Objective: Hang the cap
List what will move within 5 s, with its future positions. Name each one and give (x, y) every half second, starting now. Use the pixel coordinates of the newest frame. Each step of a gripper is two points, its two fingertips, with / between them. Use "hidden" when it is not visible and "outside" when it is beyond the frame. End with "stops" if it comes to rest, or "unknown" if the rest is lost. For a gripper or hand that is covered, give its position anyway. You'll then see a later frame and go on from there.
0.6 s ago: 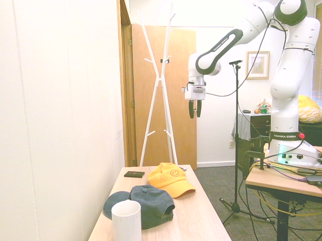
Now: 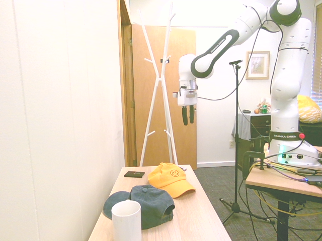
yellow smiley cap: (171, 180) (171, 180) (171, 180) (171, 180) (171, 180) (170, 179) (166, 173) (165, 151) (170, 122) (175, 97) (174, 76)
robot gripper: (186, 125)/(192, 123) (178, 139)/(184, 136) (170, 153)/(176, 150) (162, 168)/(168, 163) (162, 168)/(166, 165) (162, 168)/(165, 165) (160, 160)/(162, 158) (161, 136)/(163, 134) (167, 109)/(168, 107) (171, 85)/(172, 83) (171, 64)/(172, 62)

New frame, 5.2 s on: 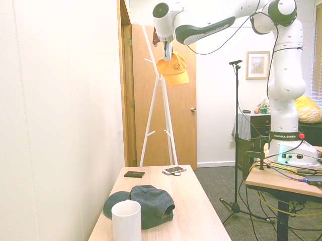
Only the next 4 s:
yellow smiley cap: (173, 69) (171, 57) (170, 62) (170, 67) (169, 73) (168, 74) (167, 76) stops
robot gripper: (170, 56)/(171, 55) (169, 45)/(170, 43) (168, 50)/(169, 49) (167, 56)/(168, 55) (166, 62)/(167, 60) (164, 63)/(166, 59) (161, 67)/(165, 57) (159, 66)/(163, 56) (151, 67)/(157, 62)

